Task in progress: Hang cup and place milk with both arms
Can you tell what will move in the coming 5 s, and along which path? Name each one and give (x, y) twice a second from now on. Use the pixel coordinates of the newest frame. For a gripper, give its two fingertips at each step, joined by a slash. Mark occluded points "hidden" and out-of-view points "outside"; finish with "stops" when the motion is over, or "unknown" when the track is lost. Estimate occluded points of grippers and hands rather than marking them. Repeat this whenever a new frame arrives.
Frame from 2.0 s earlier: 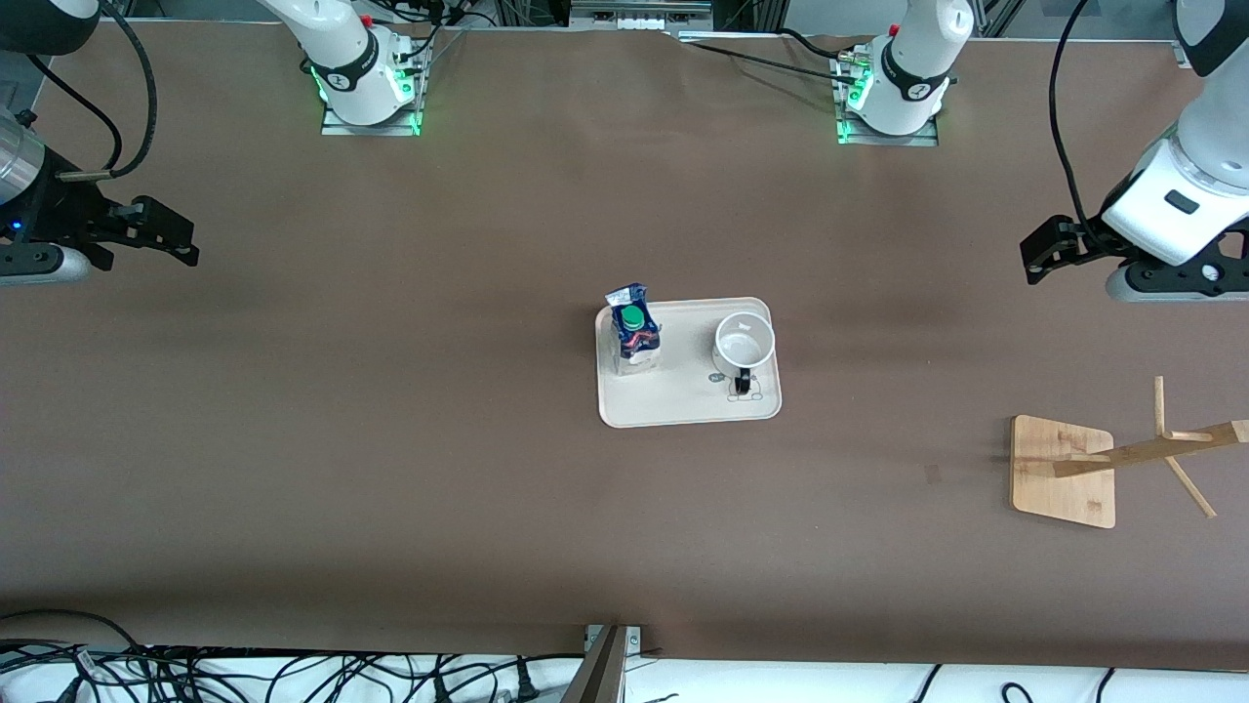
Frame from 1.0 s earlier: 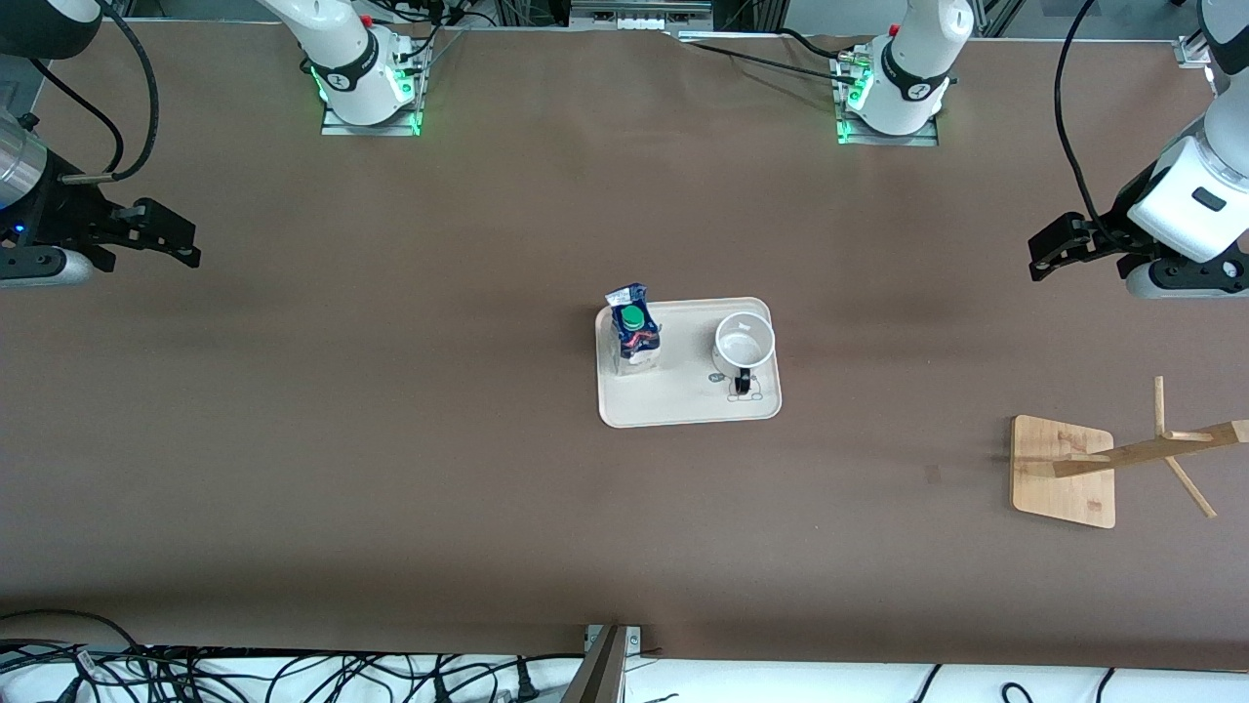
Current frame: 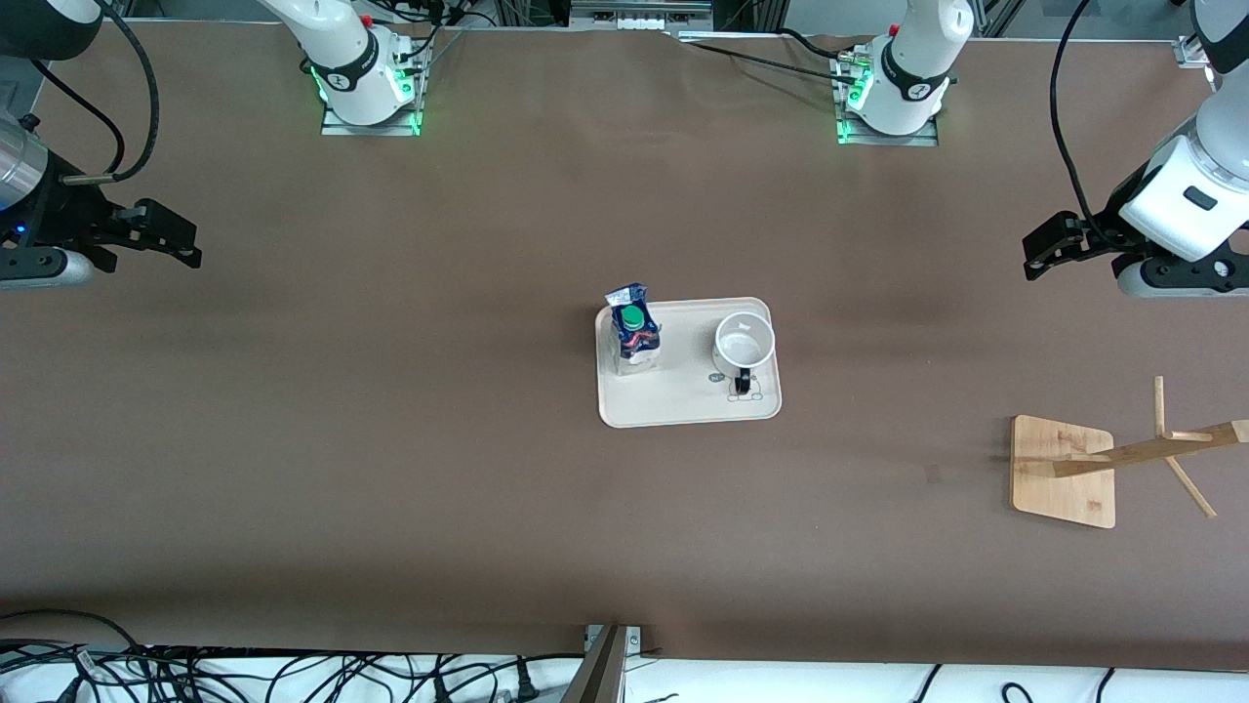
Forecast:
robot's left gripper: (1031, 272)/(1112, 271) (1031, 272)/(1112, 271) (1031, 272)/(1112, 271) (1031, 272)/(1112, 271) (1031, 273)/(1112, 272) (1032, 278)/(1113, 276) (1022, 286)/(1102, 285) (1024, 304)/(1103, 303) (990, 312)/(1066, 314) (864, 330)/(934, 327) (768, 344)/(828, 341)

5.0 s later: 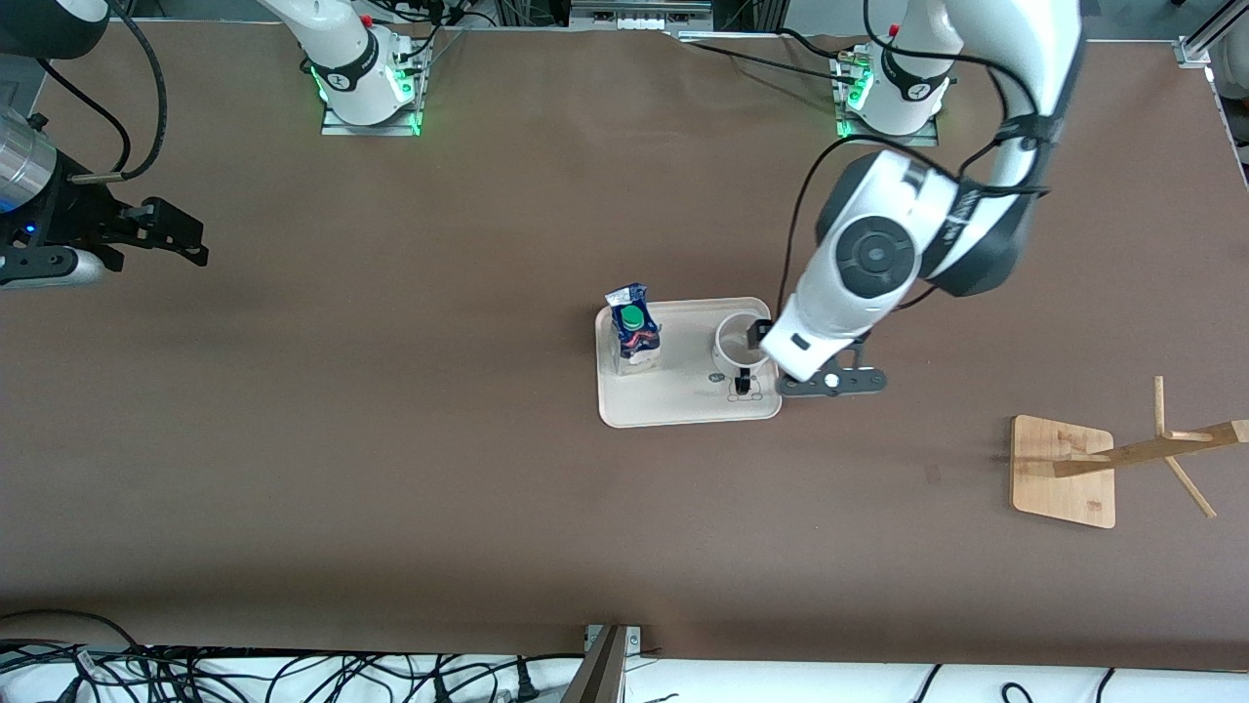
blue and white milk carton: (634, 328) (634, 328) (634, 328) (634, 328) (634, 328) (634, 328) (634, 328) (634, 330) (631, 332) (606, 349) (539, 381)
white smiley cup with black handle: (744, 346) (744, 346) (744, 346) (738, 351) (882, 396) (1038, 413) (1086, 403) (1123, 404) (1144, 406) (1144, 416) (1144, 435)
robot's left gripper: (765, 345)/(825, 341) (714, 346)/(766, 342) (700, 344)/(737, 342) (716, 349)/(720, 349) (859, 381)/(863, 380) (1038, 402)/(1043, 401) (1080, 390)/(1085, 389) (1113, 386)/(1119, 384) (1133, 394)/(1138, 392) (1123, 393)/(1161, 388) (1069, 372)/(1144, 367)
robot's right gripper: (124, 263)/(201, 259) (181, 284)/(254, 277) (244, 281)/(316, 265) (274, 280)/(345, 260) (333, 288)/(398, 264) (506, 300)/(567, 279) (596, 314)/(653, 295) (603, 329)/(658, 310) (616, 331)/(646, 320) (617, 331)/(639, 324) (525, 373)/(552, 367)

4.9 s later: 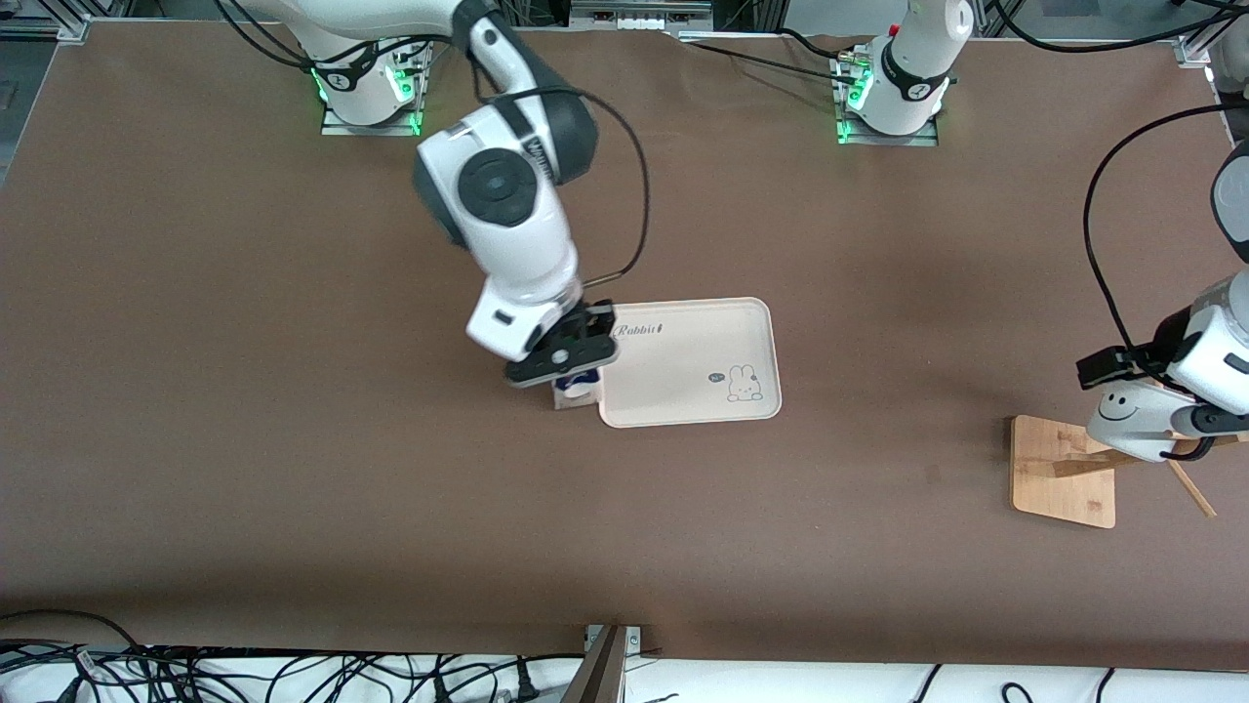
blue and white milk carton: (576, 367) (439, 403) (357, 391) (351, 383) stops
white smiley cup with black handle: (1142, 422) (1146, 455) (1144, 439) stops
robot's left gripper: (1085, 380)/(1160, 373) (1047, 350)/(1119, 347) (1069, 344)/(1148, 341) (1067, 288)/(1148, 291) (1060, 285)/(1141, 290) (1070, 262)/(1153, 267) (1065, 245)/(1147, 250) stops
robot's right gripper: (558, 358)/(583, 351) (395, 406)/(420, 399) (316, 396)/(339, 391) (314, 378)/(344, 373) (288, 391)/(343, 380) (241, 380)/(301, 367) (138, 297)/(211, 283) (121, 255)/(197, 243) stops

